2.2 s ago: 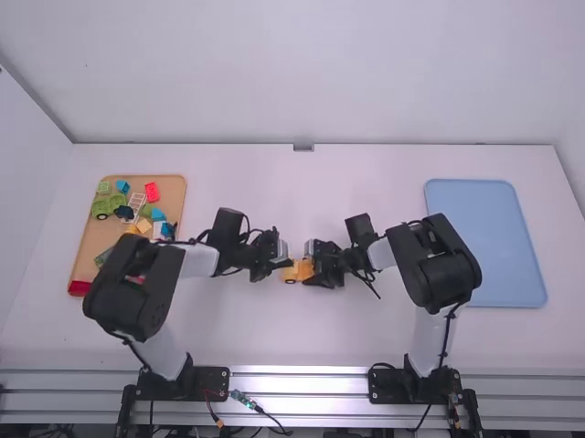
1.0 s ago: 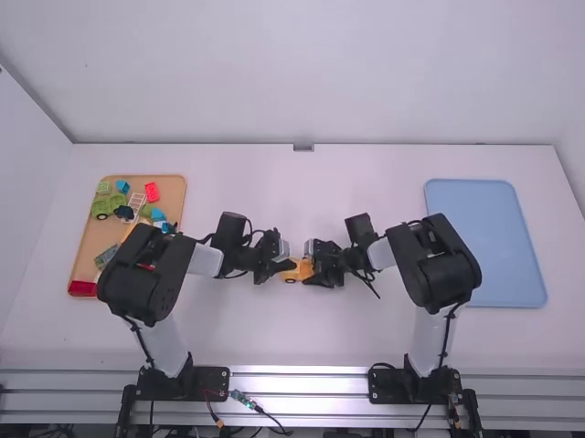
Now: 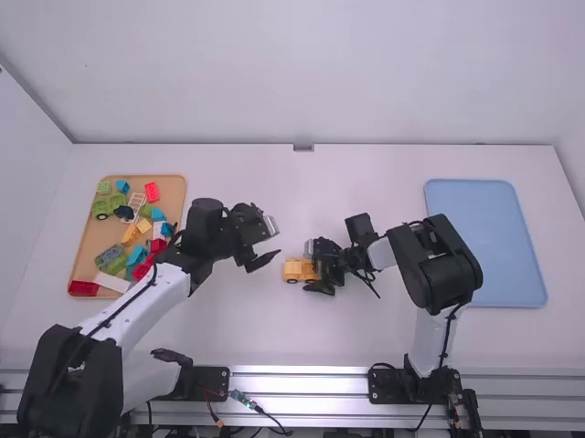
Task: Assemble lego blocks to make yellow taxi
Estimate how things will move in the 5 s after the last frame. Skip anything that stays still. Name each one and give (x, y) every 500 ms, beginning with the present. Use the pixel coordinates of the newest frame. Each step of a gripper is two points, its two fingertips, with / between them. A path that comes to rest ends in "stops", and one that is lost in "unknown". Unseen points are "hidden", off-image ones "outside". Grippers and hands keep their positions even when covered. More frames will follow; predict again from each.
robot's left gripper: (263, 213)/(279, 249) (242, 207)/(264, 238) (216, 202)/(248, 223) (124, 205)/(161, 191) (123, 221)/(150, 196) (133, 221)/(153, 202) (134, 230)/(154, 211) (135, 225)/(153, 209) stops
robot's right gripper: (305, 288)/(306, 256) (334, 291)/(341, 260) (351, 268)/(371, 239) (345, 258)/(366, 229) (347, 255)/(370, 226) stops

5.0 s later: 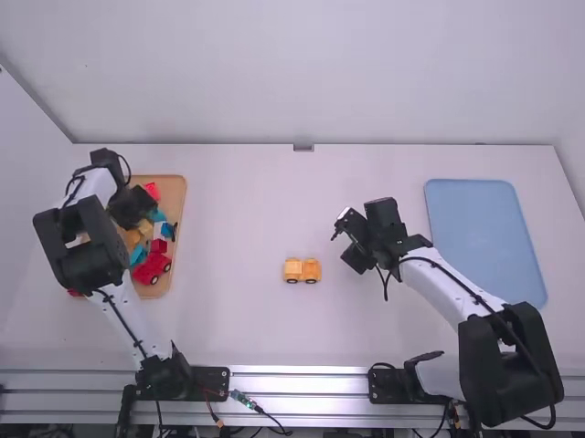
yellow square block: (144, 225) (144, 227) hidden (141, 234) (139, 234) (139, 234) hidden hidden hidden hidden (232, 198)
yellow narrow block: (132, 237) (129, 241) hidden (125, 249) (124, 248) stops
robot's left gripper: (137, 225)/(153, 212) (134, 234)/(160, 212) (138, 243)/(161, 224) (132, 239)/(156, 219) (128, 241)/(145, 224) (127, 238)/(145, 221) (133, 233)/(146, 222) (136, 238)/(147, 229) (137, 233)/(143, 228) (133, 213)/(140, 208) (240, 205)/(248, 207)
robot's right gripper: (347, 254)/(370, 225) (347, 254)/(370, 225) (347, 254)/(370, 225) (347, 254)/(370, 225) (348, 253)/(370, 224) (348, 253)/(370, 224) (348, 254)/(370, 225) (348, 254)/(370, 225) (348, 255)/(371, 226) (347, 241)/(373, 216) (372, 223)/(412, 215)

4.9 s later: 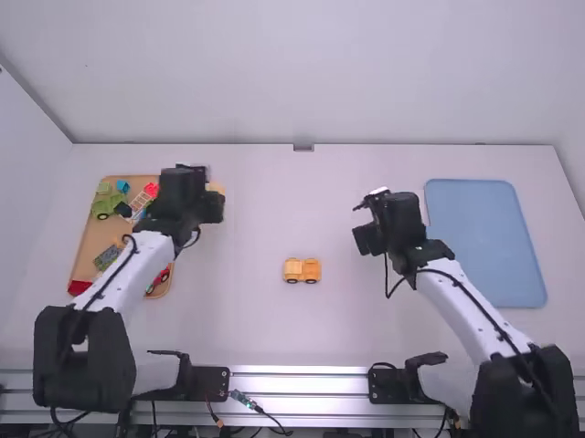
yellow square block: (215, 191) (303, 227) (331, 257) (348, 275) (346, 273) (345, 272) (344, 271) (344, 271) (344, 272) (342, 273) (333, 269)
robot's left gripper: (212, 199)/(221, 199) (293, 230)/(299, 236) (337, 260)/(339, 268) (339, 266)/(340, 278) (338, 250)/(342, 280) (324, 216)/(331, 256) (289, 229)/(295, 267) (294, 242)/(298, 281) (293, 246)/(296, 285) (293, 251)/(296, 287) (299, 248)/(301, 282)
robot's right gripper: (359, 230)/(395, 215) (423, 224)/(467, 235) (446, 234)/(488, 253) (445, 234)/(486, 253) (434, 233)/(477, 247) (394, 230)/(431, 218) (348, 268)/(363, 237) (341, 282)/(345, 254) (340, 283)/(342, 265) (340, 277)/(340, 270) (330, 272)/(329, 264)

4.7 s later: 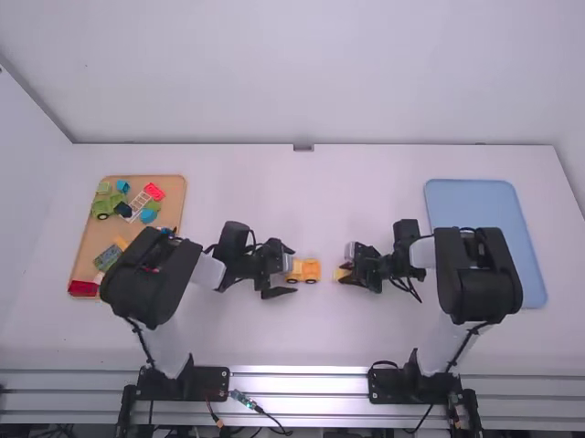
yellow square block: (341, 274) (327, 267) (313, 264) (310, 263) (307, 262) (303, 262) stops
robot's left gripper: (294, 253)/(297, 288) (300, 257)/(301, 278) stops
robot's right gripper: (339, 278)/(340, 270) (322, 269)/(322, 260) (310, 268)/(310, 259) (311, 265)/(311, 257) (307, 269)/(307, 261) (304, 282)/(304, 256) (308, 255)/(308, 255) (307, 262)/(307, 262) (304, 261)/(304, 261) (309, 255)/(309, 255) (336, 263)/(352, 234)

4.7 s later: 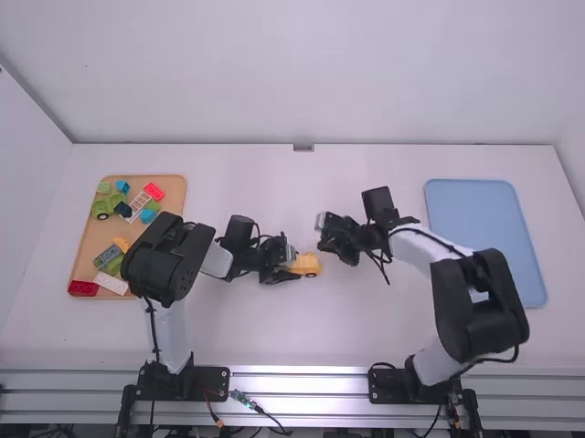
robot's left gripper: (298, 255)/(300, 274) (295, 247)/(299, 280) (276, 250)/(278, 283) (232, 195)/(248, 227) (114, 212)/(151, 197) (121, 238)/(146, 217) (118, 249)/(142, 226) (120, 249)/(146, 225) (113, 241)/(136, 220) (117, 248)/(138, 229) (117, 255)/(138, 236)
robot's right gripper: (319, 248)/(319, 245) (340, 260)/(359, 233) (341, 257)/(362, 230) (340, 254)/(361, 227) stops

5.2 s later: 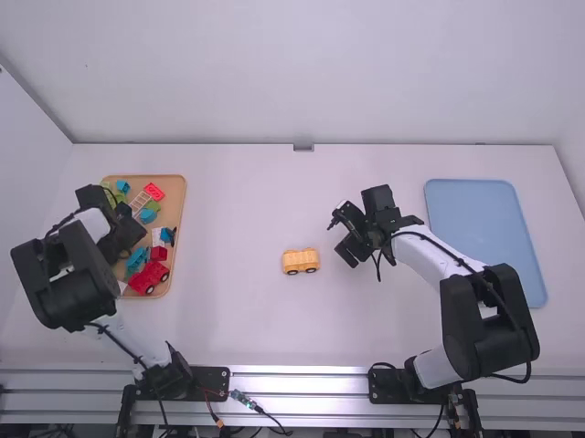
yellow narrow block: hidden hidden hidden hidden hidden (227, 206) (286, 218) (295, 216) (301, 214) stops
robot's left gripper: (117, 257)/(138, 238) (122, 254)/(136, 241) (126, 251)/(133, 245) (126, 248)/(129, 245) (141, 207)/(145, 204) (241, 211)/(247, 212) (283, 218)/(288, 222) (290, 215)/(295, 218) (296, 214)/(301, 217) (301, 215)/(305, 218) (300, 215)/(306, 219)
robot's right gripper: (338, 252)/(361, 226) (338, 252)/(361, 226) (338, 252)/(361, 226) (337, 248)/(361, 224) (322, 233)/(345, 212) (301, 221)/(318, 203) (298, 215)/(313, 201) (295, 218)/(310, 207) (295, 213)/(307, 206) (297, 211)/(305, 206) (296, 211)/(301, 207)

